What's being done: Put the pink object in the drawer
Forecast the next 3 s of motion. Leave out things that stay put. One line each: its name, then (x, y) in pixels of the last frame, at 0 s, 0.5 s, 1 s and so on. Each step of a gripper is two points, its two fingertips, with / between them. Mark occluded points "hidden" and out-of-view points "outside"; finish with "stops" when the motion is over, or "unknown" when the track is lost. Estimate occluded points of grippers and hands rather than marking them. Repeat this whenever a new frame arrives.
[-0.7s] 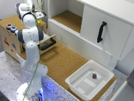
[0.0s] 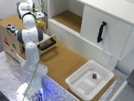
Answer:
gripper: (33, 24)/(30, 25) (35, 27)/(32, 27) (35, 32)/(32, 33) (34, 36)/(32, 36) (34, 37)/(31, 37) (35, 37)/(33, 38) (38, 32)/(32, 34)

